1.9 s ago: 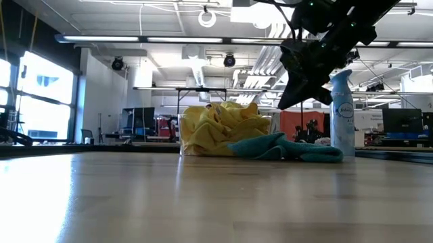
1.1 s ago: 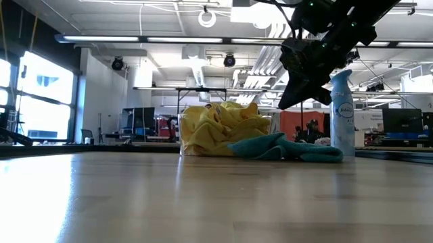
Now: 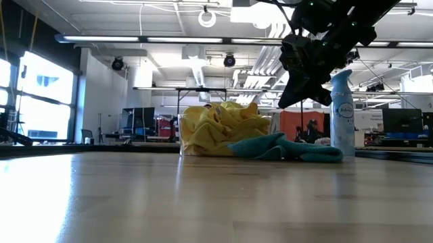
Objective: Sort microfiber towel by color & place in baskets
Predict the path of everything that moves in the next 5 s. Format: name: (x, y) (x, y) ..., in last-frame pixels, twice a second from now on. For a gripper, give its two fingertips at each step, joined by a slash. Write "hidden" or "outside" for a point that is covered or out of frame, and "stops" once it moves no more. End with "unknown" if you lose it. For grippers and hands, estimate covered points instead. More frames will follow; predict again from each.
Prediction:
teal microfiber towel: (284, 148) (284, 148) (284, 148) (284, 148) (284, 148) (284, 148) (284, 148) (284, 148) (285, 149) (291, 150) (276, 106)
robot's left gripper: outside outside outside outside outside outside outside outside (129, 30)/(132, 26) (172, 35)/(175, 31) (208, 25)/(212, 22)
robot's right gripper: (280, 106)/(280, 107) (280, 106)/(280, 106) (280, 106)/(281, 107) (281, 107)/(281, 107) (281, 107)/(281, 107) (281, 107)/(281, 107) (281, 107)/(281, 107) (297, 121)/(298, 121) (300, 129)/(305, 129) (311, 161)/(312, 161) (296, 95)/(296, 96)

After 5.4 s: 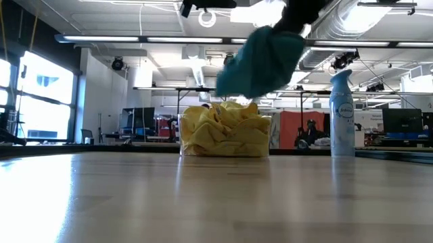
teal microfiber towel: (260, 62) (248, 42) (242, 43) (230, 47) (172, 18) (78, 7) hidden hidden hidden hidden hidden
robot's left gripper: (237, 6)/outside (253, 27)/(265, 16) (248, 32)/(259, 24) (235, 38)/(235, 38) (188, 8)/(188, 7) outside outside outside outside outside outside
robot's right gripper: (272, 40)/(272, 40) (254, 10)/(254, 10) (254, 9)/(253, 9) (251, 21)/(251, 24) (255, 31)/(255, 36) (255, 28)/(257, 35) (238, 45)/(241, 52) (221, 44)/(225, 52) (219, 38)/(223, 47) stops

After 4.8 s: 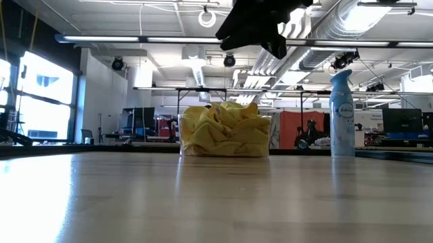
robot's right gripper: (219, 39)/(223, 47) (217, 37)/(221, 46) (217, 37)/(221, 46) (217, 37)/(221, 46) (217, 37)/(221, 46) (217, 37)/(221, 46) (218, 39)/(222, 47) (217, 42)/(221, 50) (217, 42)/(221, 50) (219, 45)/(223, 52) (234, 62)/(238, 68)

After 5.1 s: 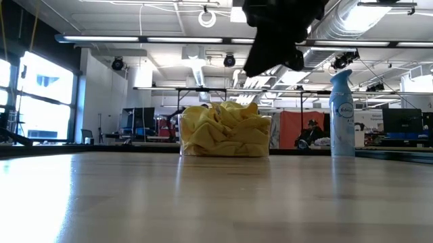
robot's left gripper: outside (81, 16)/(80, 16) (145, 43)/(145, 43) (153, 69)/(153, 69) (129, 61)/(129, 61) (117, 48)/(117, 48) (107, 54)/(107, 54) stops
robot's right gripper: (244, 70)/(246, 74) (280, 95)/(280, 95) (291, 110)/(291, 110) (287, 89)/(287, 89) (279, 88)/(279, 88) (276, 87)/(276, 87) (276, 88)/(276, 88) (277, 89)/(277, 89) (280, 85)/(280, 85) (306, 67)/(306, 67) (342, 52)/(342, 52)

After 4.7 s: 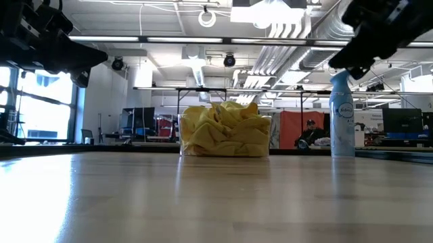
robot's right gripper: (326, 67)/(326, 67) (347, 56)/(347, 56) (363, 88)/(363, 88) (363, 92)/(363, 92) (362, 99)/(362, 99) stops

